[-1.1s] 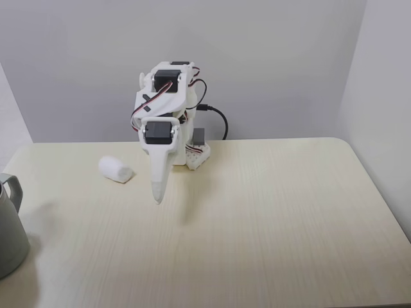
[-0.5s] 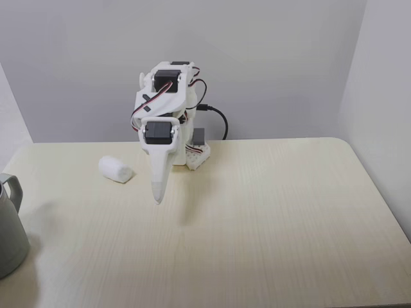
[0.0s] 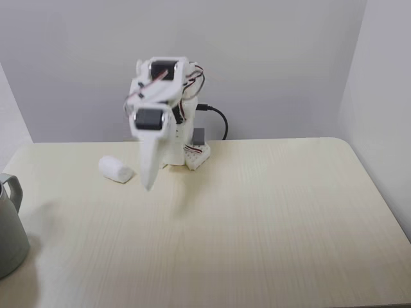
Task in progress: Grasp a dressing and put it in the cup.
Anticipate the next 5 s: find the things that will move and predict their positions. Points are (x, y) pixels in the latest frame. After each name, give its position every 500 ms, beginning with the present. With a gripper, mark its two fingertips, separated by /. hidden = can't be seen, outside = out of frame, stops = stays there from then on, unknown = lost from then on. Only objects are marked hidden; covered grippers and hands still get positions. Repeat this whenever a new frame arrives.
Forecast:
white gauze roll: (116, 169) (116, 169) (116, 169) (116, 169) (116, 169) (116, 169) (117, 168) (119, 159) (110, 139) (66, 110) (33, 94)
white robot gripper: (148, 190)/(149, 187) (119, 124)/(121, 122) (85, 110)/(89, 108) (87, 132)/(92, 128) (98, 144)/(112, 128) (99, 167)/(116, 149) (110, 176)/(122, 160) (115, 168)/(121, 154) (106, 147)/(113, 135) (60, 116)/(71, 106) (26, 98)/(39, 90)

